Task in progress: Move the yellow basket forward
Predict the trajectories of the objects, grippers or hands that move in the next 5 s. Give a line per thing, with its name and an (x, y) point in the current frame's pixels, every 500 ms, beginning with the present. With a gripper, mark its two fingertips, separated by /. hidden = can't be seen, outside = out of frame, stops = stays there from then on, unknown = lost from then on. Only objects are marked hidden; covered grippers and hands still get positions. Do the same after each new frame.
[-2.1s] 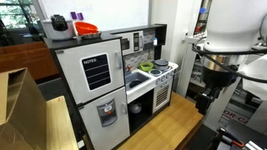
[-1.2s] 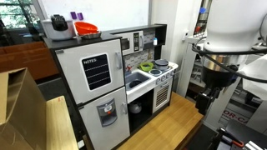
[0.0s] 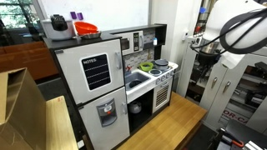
gripper: (201, 77)/(194, 85) (181, 69)/(178, 77) (180, 70)/(177, 77) (164, 64)/(160, 70) (159, 58)/(159, 63) (158, 58)/(159, 63) (158, 50)/(156, 57) (153, 55)/(152, 62) (150, 53)/(150, 60) (150, 54)/(151, 61) (151, 56)/(151, 63)

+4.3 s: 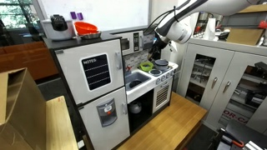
yellow-green basket: (146, 67) (146, 67) (146, 67) (146, 67) (146, 67) (146, 67) (146, 67) (146, 67) (148, 66) (150, 66) (152, 66)
gripper: (150, 53)/(150, 60) (150, 55)/(150, 62) (153, 58)/(153, 64) (152, 60)/(153, 65) (152, 63)/(153, 68) (150, 63)/(151, 68) (149, 63)/(150, 68) (149, 62)/(149, 68) (150, 66)/(150, 72) (152, 67)/(153, 72) (156, 68)/(157, 72)

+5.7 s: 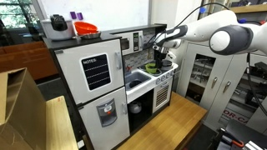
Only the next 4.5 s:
gripper: (156, 68)/(158, 72) (153, 64)/(154, 69) (153, 66)/(155, 71) (153, 66)/(154, 70) (153, 66)/(154, 70) (152, 65)/(154, 70) (153, 64)/(155, 69) (153, 64)/(155, 69) (151, 63)/(153, 68) (148, 66)/(151, 72)

